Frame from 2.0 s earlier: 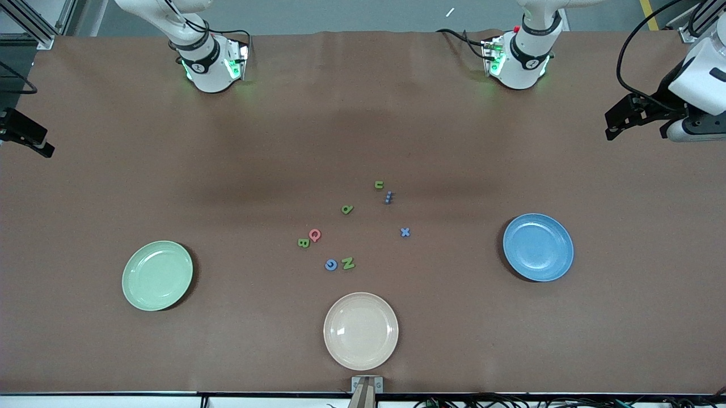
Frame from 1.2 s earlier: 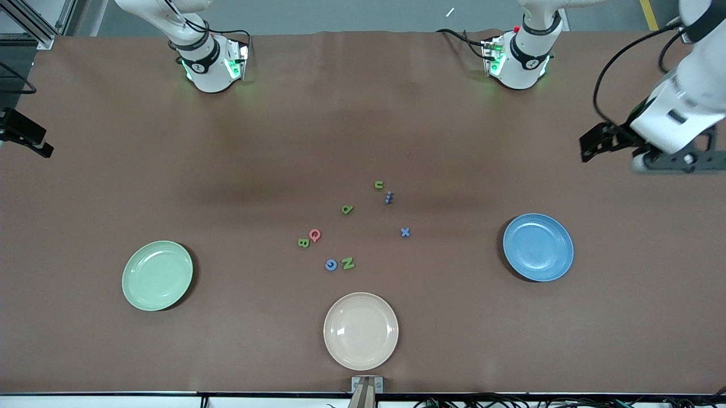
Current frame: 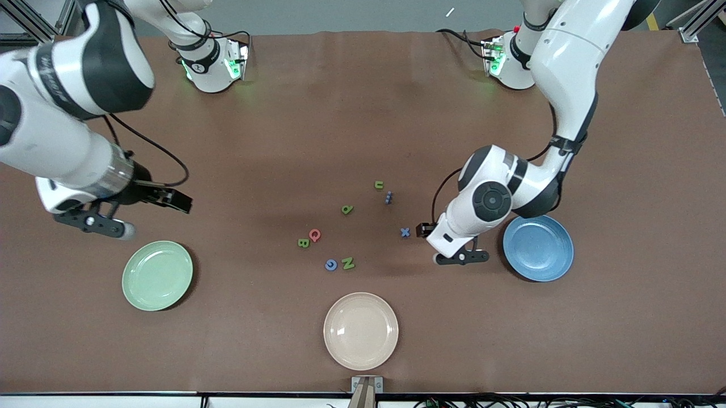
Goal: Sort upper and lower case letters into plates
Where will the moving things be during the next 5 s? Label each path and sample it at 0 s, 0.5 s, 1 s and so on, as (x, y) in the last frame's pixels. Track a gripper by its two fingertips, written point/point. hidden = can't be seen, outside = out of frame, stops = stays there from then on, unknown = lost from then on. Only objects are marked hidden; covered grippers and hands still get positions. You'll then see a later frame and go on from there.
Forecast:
blue lowercase x: (405, 232) hidden hidden hidden hidden hidden hidden hidden (537, 244) stops
robot's left gripper: (423, 235)/(450, 233) (407, 234)/(429, 234) (396, 233)/(414, 233) (401, 234)/(409, 234) (430, 250)/(438, 249) (528, 262)/(536, 260) (537, 247)/(549, 244) (481, 240)/(510, 232) (420, 222)/(441, 207) (391, 212)/(403, 193) (385, 206)/(394, 188)
robot's right gripper: (153, 199)/(190, 209) (224, 217)/(254, 234) (265, 231)/(288, 250) (293, 229)/(314, 249) (297, 229)/(315, 249) (303, 230)/(318, 246) (312, 228)/(323, 239) (313, 228)/(323, 239) (312, 228)/(323, 239) (311, 233)/(318, 241) (289, 243)/(299, 250)

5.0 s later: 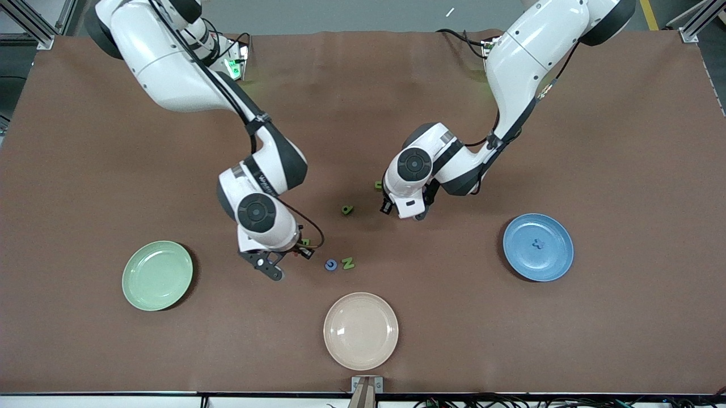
robot's left gripper: (385, 206)/(394, 188) (384, 206)/(392, 189) (382, 206)/(390, 190) (384, 206)/(389, 196) (411, 239)/(416, 227) (476, 265)/(484, 254) (527, 267)/(536, 257) (536, 255)/(547, 247) (522, 254)/(545, 237) (453, 237)/(474, 215) (398, 206)/(411, 187)
robot's right gripper: (292, 242)/(301, 249) (234, 264)/(246, 266) (151, 277)/(164, 274) (141, 274)/(160, 269) (161, 270)/(186, 267) (230, 260)/(256, 264) (282, 249)/(307, 255) (283, 250)/(307, 257) (287, 241)/(311, 248) (294, 242)/(308, 247) (284, 249)/(295, 252)

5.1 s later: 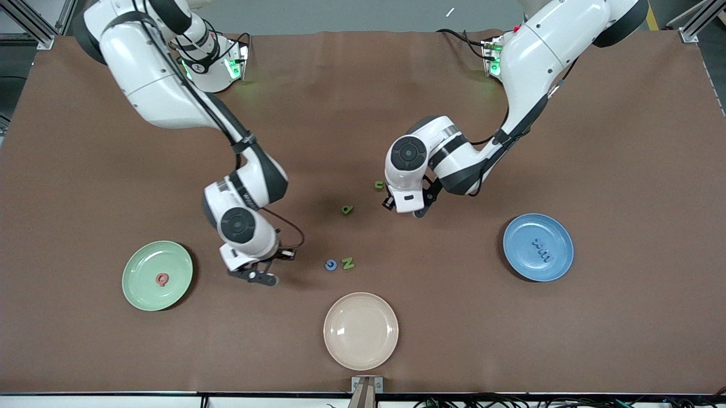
green lowercase u: (379, 185) hidden hidden hidden hidden hidden hidden hidden hidden hidden (517, 240)
robot's left gripper: (391, 203)/(403, 184) (376, 191)/(387, 176) (377, 193)/(388, 178) (376, 192)/(385, 179) (375, 190)/(380, 183) (402, 221)/(406, 213) (467, 248)/(474, 241) (512, 245)/(519, 238) (511, 244)/(526, 229) (443, 233)/(462, 209) (394, 224)/(411, 202)
robot's right gripper: (269, 254)/(280, 256) (194, 273)/(206, 272) (160, 277)/(176, 274) (185, 274)/(214, 273) (258, 254)/(285, 262) (305, 252)/(329, 264) (313, 263)/(338, 272) (310, 264)/(334, 271) (312, 263)/(335, 270) (317, 261)/(337, 267) (321, 264)/(332, 266)

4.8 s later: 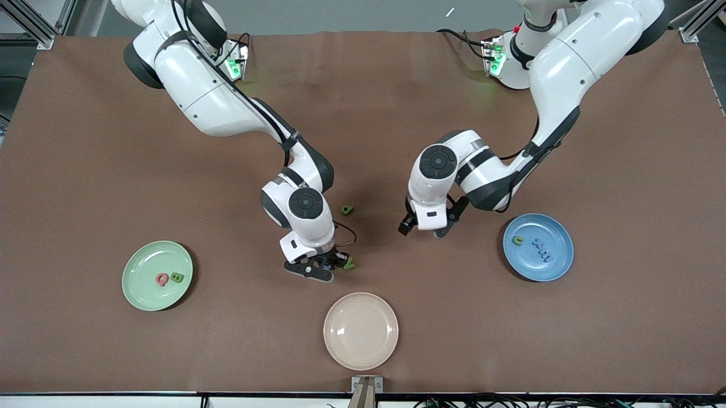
green lowercase p: (347, 210) hidden hidden hidden hidden hidden hidden hidden hidden hidden (528, 240)
blue uppercase G: (331, 265) hidden hidden hidden hidden hidden (150, 272) stops
robot's left gripper: (407, 229)/(424, 206) (376, 215)/(392, 193) (355, 221)/(371, 201) (343, 218)/(359, 201) (342, 216)/(356, 203) (344, 213)/(354, 204) (349, 217)/(357, 210) (403, 251)/(412, 242) (486, 255)/(495, 247) (534, 242)/(543, 235) (533, 249)/(554, 231)
robot's right gripper: (322, 263)/(332, 266) (301, 267)/(312, 269) (228, 278)/(240, 278) (171, 282)/(183, 279) (143, 278)/(159, 272) (168, 282)/(195, 274) (241, 268)/(269, 269) (270, 267)/(298, 272) (318, 264)/(345, 266) (330, 262)/(356, 262) (335, 263)/(358, 262)

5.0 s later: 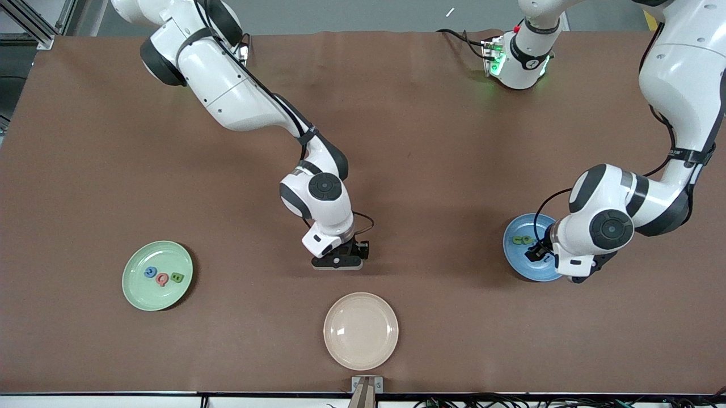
green uppercase N: hidden hidden hidden (209, 291) (171, 275) (174, 258) stops
robot's left gripper: (533, 250)/(556, 230) (555, 254)/(587, 237) (586, 248)/(624, 230) (619, 217)/(658, 202) (657, 161)/(702, 150) (633, 140)/(679, 131) (602, 137)/(649, 133) (603, 138)/(651, 133) (612, 137)/(660, 132) stops
robot's right gripper: (336, 263)/(358, 262) (342, 265)/(352, 265) (294, 287)/(306, 286) (208, 291)/(220, 288) (158, 276)/(169, 272) (165, 259)/(177, 253) (129, 272)/(159, 258) (100, 273)/(141, 262) (91, 256)/(136, 250) (63, 221)/(111, 218) (50, 184)/(97, 181)

